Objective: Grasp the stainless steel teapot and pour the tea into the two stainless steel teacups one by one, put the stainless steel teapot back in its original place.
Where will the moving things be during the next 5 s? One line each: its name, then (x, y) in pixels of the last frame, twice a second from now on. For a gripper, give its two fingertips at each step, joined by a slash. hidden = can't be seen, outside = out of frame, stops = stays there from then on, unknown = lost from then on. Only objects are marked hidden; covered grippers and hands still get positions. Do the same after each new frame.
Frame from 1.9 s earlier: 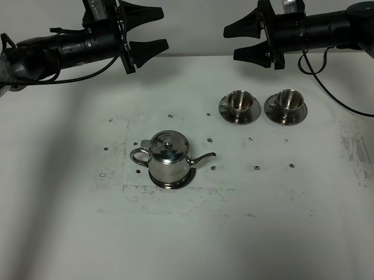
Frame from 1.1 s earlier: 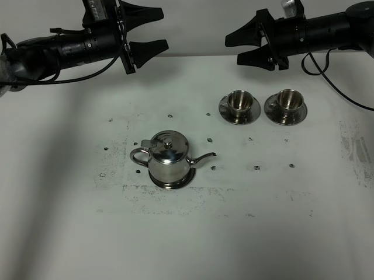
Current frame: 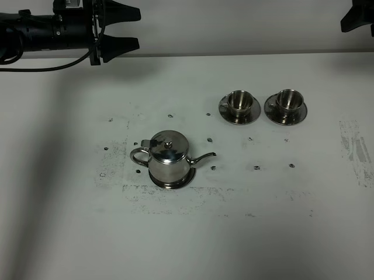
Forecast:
left gripper: (140, 14)/(138, 43) (141, 20)/(138, 48) (141, 22)/(138, 49) (142, 29)/(136, 54) (127, 8)/(120, 33) (122, 6)/(116, 30) (117, 3)/(111, 27) (113, 1)/(107, 23) (112, 1)/(105, 16) (110, 0)/(103, 9) (115, 9)/(104, 15)
right gripper: (341, 26)/(372, 32) (363, 68)/(373, 71) outside outside outside outside outside outside outside outside outside

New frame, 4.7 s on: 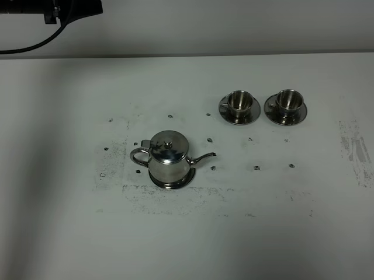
left gripper: (110, 0)/(102, 7) (117, 13)/(104, 20) (124, 27)/(106, 33) (129, 41)/(109, 46) (121, 62)/(115, 54) (113, 82)/(121, 63) (113, 100)/(126, 77) (118, 117)/(132, 95) (124, 133)/(137, 112) (125, 141)/(139, 119) (126, 146)/(140, 124)

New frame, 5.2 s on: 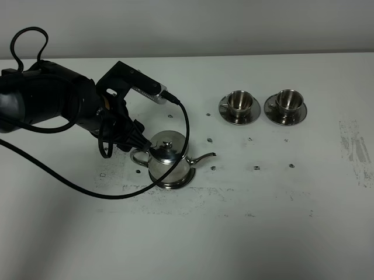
left gripper: (126, 149)/(141, 127) (135, 138)/(148, 116) (134, 145)/(148, 123) (133, 142)/(147, 119) (133, 142)/(147, 118) (135, 148)/(150, 125) (134, 157)/(149, 134) (130, 165)/(146, 142) (130, 175)/(147, 152) (124, 178)/(142, 155) (133, 187)/(152, 160)

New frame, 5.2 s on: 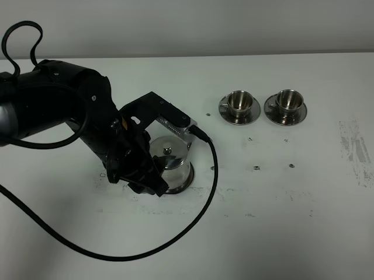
left gripper: (139, 191)/(159, 162) (134, 182)/(154, 157) (138, 188)/(158, 162) (147, 186)/(163, 161) (151, 184)/(165, 159) (153, 184)/(166, 159) (154, 185)/(167, 160) (154, 186)/(167, 161) (156, 187)/(166, 163) (156, 187)/(164, 165) (154, 185)/(158, 173)

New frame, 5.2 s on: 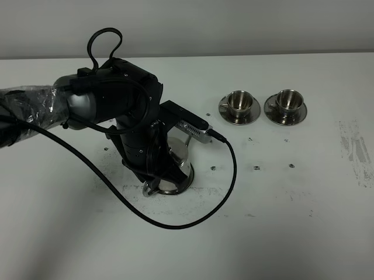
stainless steel teapot: (169, 164) (169, 164) (169, 151) (166, 117) (176, 88) (195, 70) (203, 66) (209, 64) (213, 64) (214, 69) (210, 69)
left gripper: (154, 184)/(156, 176) (153, 183)/(155, 177) (152, 169)/(153, 163) (143, 132)/(144, 127) (151, 100)/(151, 94) (171, 77)/(171, 72) (180, 72)/(179, 67) (186, 70)/(186, 65) (190, 70)/(190, 65) (191, 75)/(191, 70) (188, 73)/(187, 67)

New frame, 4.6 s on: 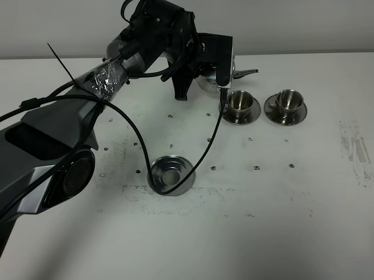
stainless steel teapot: (214, 70) (209, 69) (203, 68) (202, 68) (200, 67) (202, 64) (205, 63) (208, 63) (210, 63) (206, 67) (207, 66)
left gripper: (192, 76)/(191, 71) (187, 72)/(187, 67) (182, 66)/(182, 61) (180, 64)/(181, 59) (179, 62)/(180, 57) (180, 58)/(182, 53) (184, 56)/(185, 50) (187, 55)/(188, 50) stops

